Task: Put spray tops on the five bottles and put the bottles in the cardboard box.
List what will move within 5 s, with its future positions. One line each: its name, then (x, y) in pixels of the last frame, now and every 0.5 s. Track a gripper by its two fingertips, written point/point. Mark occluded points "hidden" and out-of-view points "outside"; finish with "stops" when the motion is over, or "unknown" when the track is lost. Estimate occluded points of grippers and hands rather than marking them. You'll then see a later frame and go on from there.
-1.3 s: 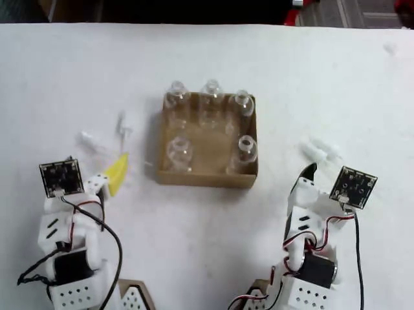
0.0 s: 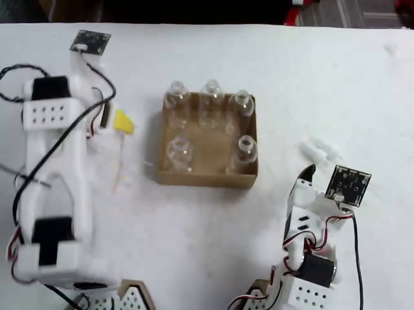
white spray top: (124, 134) (124, 134) (124, 134) (125, 134) (124, 111) (124, 97) hidden (123, 39) (143, 26) (161, 30) (167, 30)
left gripper: (91, 129)/(133, 132) (99, 128)/(135, 129) (108, 127)/(137, 127) (116, 125)/(138, 125) (119, 104)/(136, 104) (126, 98)/(140, 99) (125, 79)/(141, 84) (115, 22)/(135, 23) (133, 6)/(154, 6) (153, 9)/(172, 10) (159, 8)/(177, 9)
right gripper: (314, 164)/(320, 169) (313, 164)/(319, 169) (312, 164)/(318, 169) (311, 165)/(317, 169) (311, 164)/(317, 169) (310, 164)/(316, 169) (310, 164)/(316, 169) (309, 162)/(315, 166) (305, 159)/(312, 164) stops

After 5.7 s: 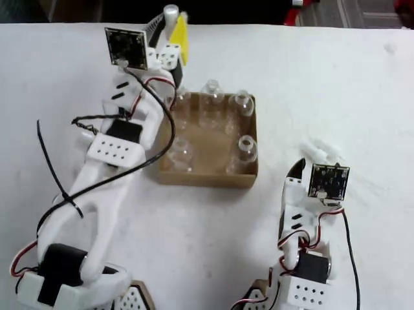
white spray top: (171, 32) (173, 47) (160, 34) (121, 64) (135, 120) (136, 117) (136, 115) (133, 113) (139, 86) (148, 53) (157, 43)
clear plastic bottle: (179, 108) (177, 119) (172, 133) (173, 134) (173, 134) (173, 134) (173, 133) (172, 132) (175, 123) (179, 113) (182, 109)
left gripper: (164, 12)/(182, 15) (167, 28)/(183, 30) (152, 13)/(171, 14) (108, 45)/(128, 43) (118, 98)/(136, 95) (117, 98)/(135, 94) (115, 98)/(134, 94) (113, 99)/(132, 95) (122, 71)/(140, 67) (134, 36)/(152, 32) (145, 25)/(162, 22)

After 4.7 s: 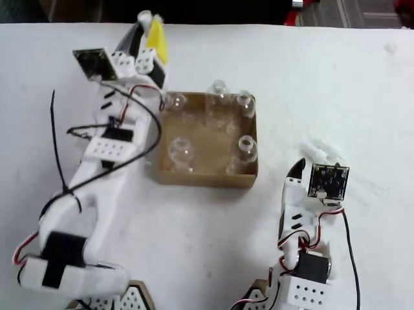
white spray top: (151, 40) (161, 45) (170, 50) (180, 70) (185, 80) (190, 91) (192, 96) stops
clear plastic bottle: (180, 108) (184, 109) (187, 110) (191, 112) stops
left gripper: (139, 22)/(157, 17) (149, 28)/(166, 24) (158, 34)/(175, 31) (171, 53)/(186, 52) (175, 65)/(194, 68) (178, 77)/(203, 83) (148, 65)/(175, 68) (79, 78)/(112, 75) (54, 114)/(86, 114) (67, 131)/(92, 128) (75, 138)/(94, 130)

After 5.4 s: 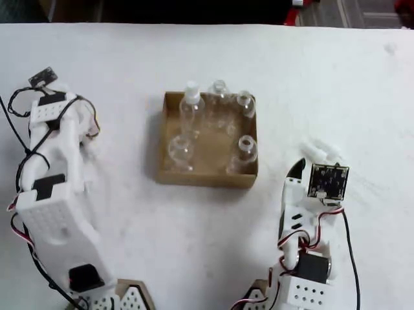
white spray top: (92, 150) (91, 112) (120, 94) (156, 82) (191, 70) (210, 43) (229, 29) (223, 30) (214, 33) (217, 36) (219, 41)
left gripper: (79, 142)/(92, 136) (78, 103)/(91, 97) (110, 84)/(126, 81) (149, 70)/(168, 71) (188, 56)/(209, 61) (210, 16)/(229, 24) (227, 3)/(247, 9) (220, 4)/(238, 10) (208, 7)/(225, 13) (211, 12)/(228, 18) (214, 17)/(230, 22)

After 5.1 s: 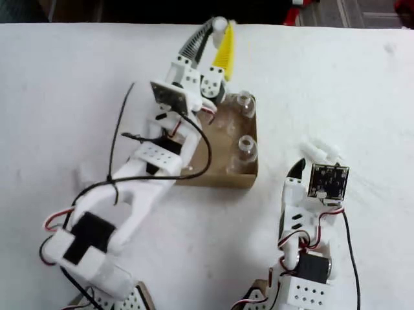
white spray top: (219, 41) (222, 67) (222, 80) (221, 81) (221, 87) (221, 92) (221, 92) hidden hidden hidden hidden
clear plastic bottle: (219, 106) hidden hidden hidden hidden hidden (217, 114) stops
left gripper: (214, 17)/(230, 23) (220, 44)/(234, 49) (222, 58)/(235, 63) (221, 59)/(234, 64) (222, 61)/(247, 71) (221, 59)/(259, 73) (219, 48)/(254, 59) (219, 44)/(245, 51) (223, 63)/(246, 71) (222, 72)/(243, 81) (221, 73)/(242, 83)

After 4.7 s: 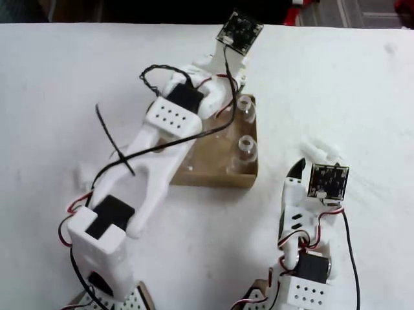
left gripper: (222, 72)/(243, 82) (221, 74)/(241, 84) (136, 54)/(161, 60) (74, 77)/(99, 81) (54, 148)/(74, 153) (59, 159)/(79, 160) (65, 169)/(88, 164) (73, 171)/(105, 161) (76, 171)/(100, 162) (77, 171)/(99, 163) (78, 170)/(97, 164)

